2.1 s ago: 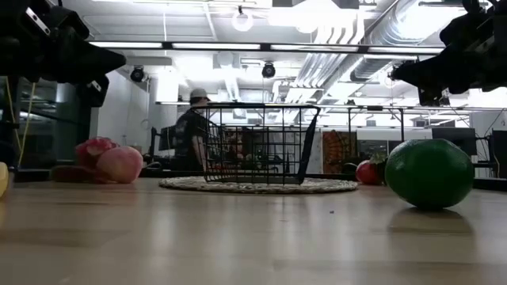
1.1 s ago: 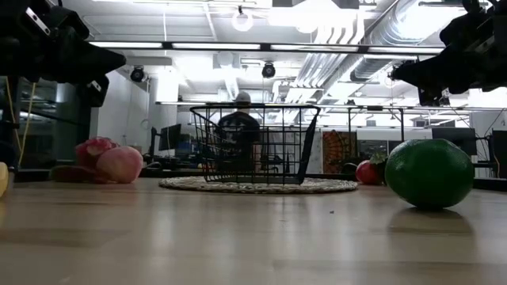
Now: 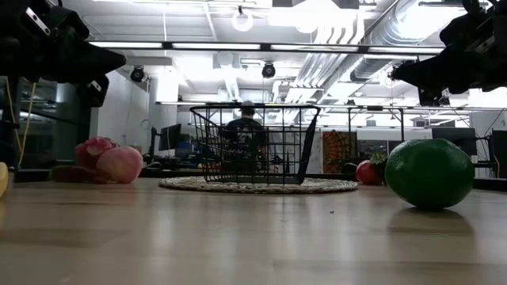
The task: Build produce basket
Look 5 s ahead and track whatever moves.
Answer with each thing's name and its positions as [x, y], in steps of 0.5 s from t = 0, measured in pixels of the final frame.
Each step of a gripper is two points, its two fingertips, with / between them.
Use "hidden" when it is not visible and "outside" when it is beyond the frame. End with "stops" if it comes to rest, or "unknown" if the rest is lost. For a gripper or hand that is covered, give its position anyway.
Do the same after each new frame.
robot's right gripper: [394, 77]/[394, 77] [394, 77]/[394, 77] [394, 77]/[394, 77] [394, 77]/[394, 77] [394, 77]/[394, 77] [394, 77]/[394, 77] [394, 77]/[394, 77] [394, 77]/[394, 77] [394, 77]/[394, 77] [394, 77]/[394, 77] [402, 2]/[402, 2]

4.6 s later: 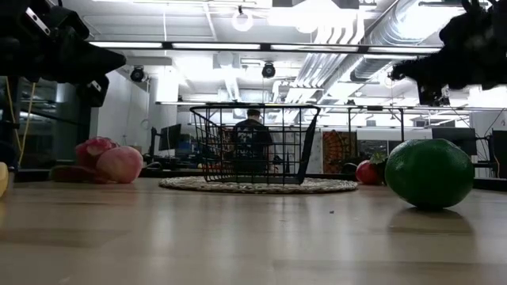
green mango: [429, 174] [429, 174] [429, 174] [429, 174] [435, 173] [454, 171] [484, 173] stops
robot's right gripper: [393, 68]/[393, 68] [393, 0]/[393, 3] [369, 5]/[372, 44] [419, 61]/[462, 91] [408, 123]/[466, 145] [397, 167]/[459, 185] [407, 175]/[462, 190] [410, 145]/[444, 156] [424, 88]/[458, 114] [406, 70]/[441, 118] [467, 49]/[452, 110]

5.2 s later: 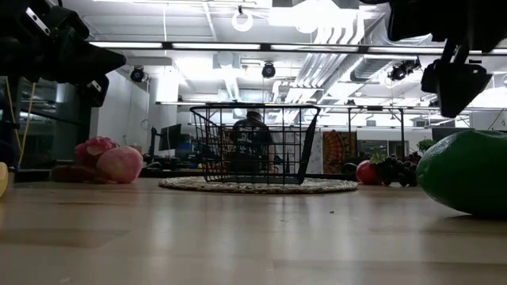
green mango: [480, 173] [467, 167] [453, 161] [409, 112] [334, 19] [324, 7] [322, 5] [320, 3] [308, 18] [280, 58] [267, 92]
robot's left gripper: [124, 61]/[124, 61] [124, 61]/[124, 61] [124, 61]/[124, 61] [124, 61]/[124, 61] [124, 53]/[124, 53] [126, 12]/[126, 12] outside outside outside outside outside
robot's right gripper: [484, 60]/[451, 117] [494, 160]/[451, 175] [485, 200]/[450, 199] [417, 128]/[410, 146] [312, 1]/[315, 34] outside/[312, 30] outside/[310, 25] outside/[308, 21] outside/[301, 4] [264, 44]/[279, 60] [248, 119]/[268, 127]

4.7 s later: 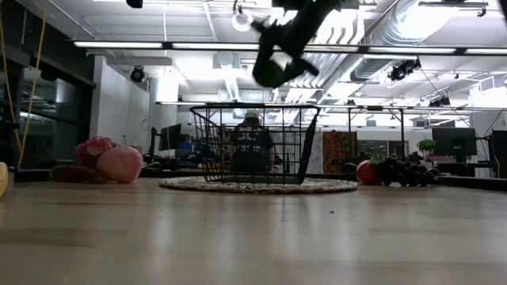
green mango: [269, 74] [265, 105] [262, 136] [259, 152] [257, 156] [254, 161] stops
robot's right gripper: [256, 77]/[273, 88] [249, 138]/[269, 145] [251, 150]/[271, 156] [247, 148]/[268, 155] [241, 141]/[271, 152] [266, 78]/[292, 84] [307, 37]/[327, 60] outside/[356, 33] outside/[336, 14] outside outside

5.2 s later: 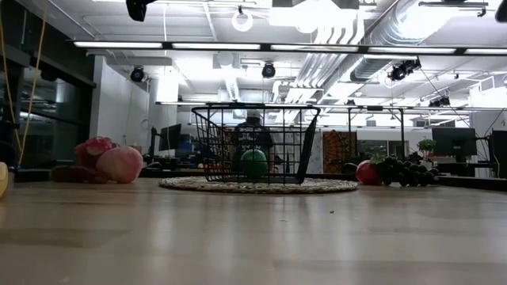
green mango: [253, 163] [253, 163] [253, 163] [253, 163] [253, 163] [253, 163] [253, 163] [253, 163] [253, 163] [251, 163] [242, 163]
orange: hidden hidden hidden hidden hidden hidden [286, 22] [277, 115] [281, 139] [283, 161] [279, 166]
robot's right gripper: outside outside outside outside outside outside [278, 7]/[287, 30] [270, 120]/[278, 122] [280, 147]/[288, 142] [281, 153]/[293, 148] [278, 122]/[292, 122]

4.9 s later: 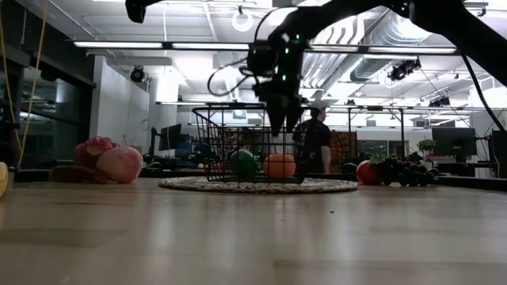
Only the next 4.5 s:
robot's left gripper: outside outside outside outside [191, 2]/outside [193, 5]/outside [192, 10]/outside [190, 20]/outside [46, 82]/[58, 17] outside
robot's right gripper: [277, 134]/[290, 131] [275, 55]/[288, 71] outside/[314, 38] outside/[311, 30] outside/[311, 30] outside/[311, 31] outside/[312, 32] outside/[312, 32] outside/[314, 39] [307, 0]/[315, 41]

